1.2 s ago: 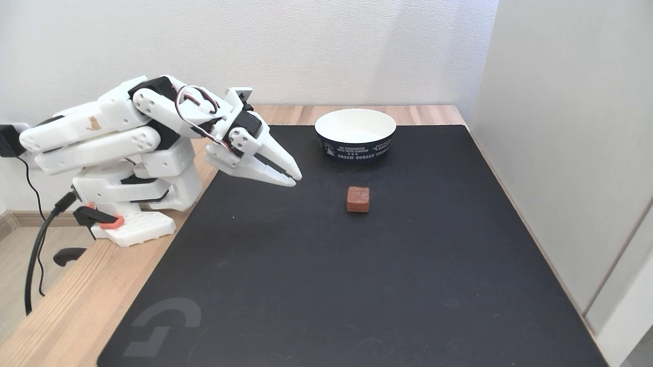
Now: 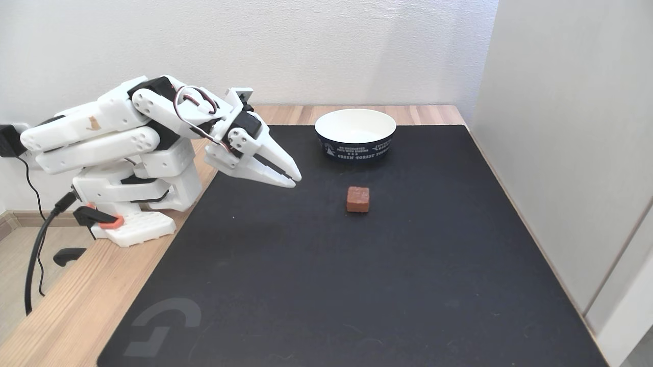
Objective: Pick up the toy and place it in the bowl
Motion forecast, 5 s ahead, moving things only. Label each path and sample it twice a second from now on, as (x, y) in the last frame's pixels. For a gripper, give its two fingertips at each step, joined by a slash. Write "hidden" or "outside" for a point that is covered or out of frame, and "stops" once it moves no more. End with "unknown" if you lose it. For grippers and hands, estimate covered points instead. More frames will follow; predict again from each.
small brown cube: (358, 199) (358, 199) (358, 199) (358, 199) (358, 199) (358, 199) (358, 197) (358, 195) (359, 169) (363, 67) (368, 107)
gripper: (297, 185)/(297, 185) (297, 186)/(297, 186) (296, 185)/(327, 148) (291, 171)/(325, 135) (316, 179)/(369, 166) (331, 201)/(382, 207) (331, 214)/(380, 223) (341, 212)/(347, 213) (359, 168)/(364, 167) (361, 74)/(364, 71) (355, 114)/(359, 112)

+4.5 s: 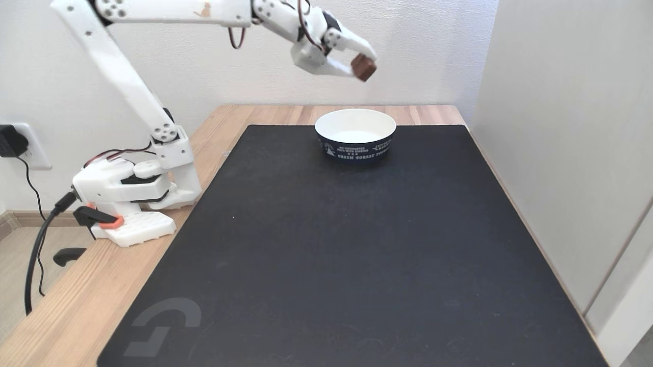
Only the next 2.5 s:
small brown cube: (363, 67) (368, 107) (372, 133) (373, 138) stops
gripper: (361, 74)/(364, 71) (355, 114)/(359, 112) (355, 114)/(376, 98) (333, 112)/(333, 112) (309, 172)/(309, 172) (297, 186)/(297, 186)

